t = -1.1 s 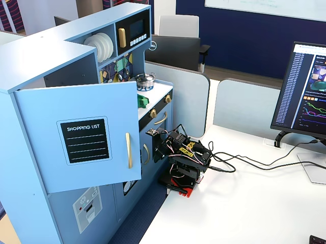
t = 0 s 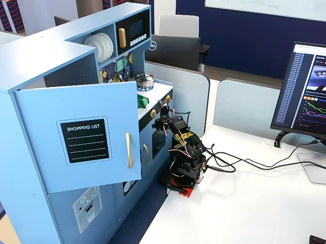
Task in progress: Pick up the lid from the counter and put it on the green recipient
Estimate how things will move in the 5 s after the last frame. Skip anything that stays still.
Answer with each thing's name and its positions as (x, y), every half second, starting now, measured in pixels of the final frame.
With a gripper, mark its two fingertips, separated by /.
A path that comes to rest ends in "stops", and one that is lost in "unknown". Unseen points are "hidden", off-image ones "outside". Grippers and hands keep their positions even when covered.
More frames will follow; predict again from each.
green lid: (138, 101) (138, 101) (138, 101) (136, 98) (133, 93) (122, 88) (112, 85) hidden hidden hidden hidden
black robot gripper: (152, 127)/(154, 125) (141, 111)/(145, 110) (134, 106)/(141, 104) (133, 102)/(139, 99) (133, 97)/(138, 94) (126, 93)/(130, 89) (118, 93)/(122, 90) (119, 100)/(122, 97) (119, 104)/(123, 100) (118, 104)/(124, 99) (129, 104)/(135, 100)

